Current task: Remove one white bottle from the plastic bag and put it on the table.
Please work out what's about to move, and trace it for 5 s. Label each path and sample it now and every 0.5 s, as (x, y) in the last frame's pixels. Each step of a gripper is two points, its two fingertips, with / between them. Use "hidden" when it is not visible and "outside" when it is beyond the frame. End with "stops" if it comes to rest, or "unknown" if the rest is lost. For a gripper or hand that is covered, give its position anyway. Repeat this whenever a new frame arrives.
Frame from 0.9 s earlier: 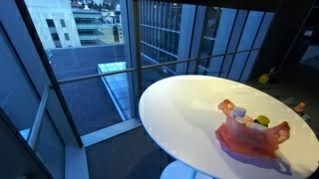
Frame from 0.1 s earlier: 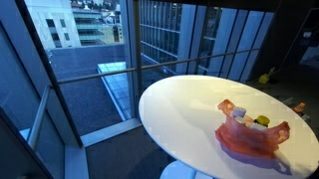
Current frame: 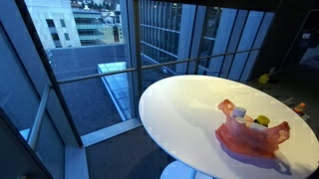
gripper: (314, 48)/(305, 47) (303, 58)/(297, 57) (285, 68)/(282, 69) (265, 77)/(263, 81) (261, 80)/(259, 85) (255, 84)/(254, 89) (241, 94)/(240, 101) (241, 100)/(241, 108) (242, 104)/(242, 113) (240, 111)/(240, 118) (240, 110)/(240, 114)

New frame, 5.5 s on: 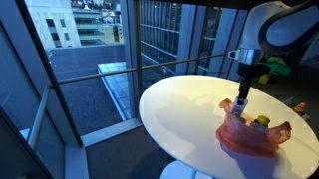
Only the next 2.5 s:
white bottle: (238, 109) (250, 106) (261, 103) (270, 103) (268, 111) (268, 114)
gripper: (241, 101)/(241, 105) (254, 84)/(253, 87) (270, 85)/(269, 87) (275, 95)/(273, 97) (273, 103)/(271, 105) (273, 104)/(269, 108)

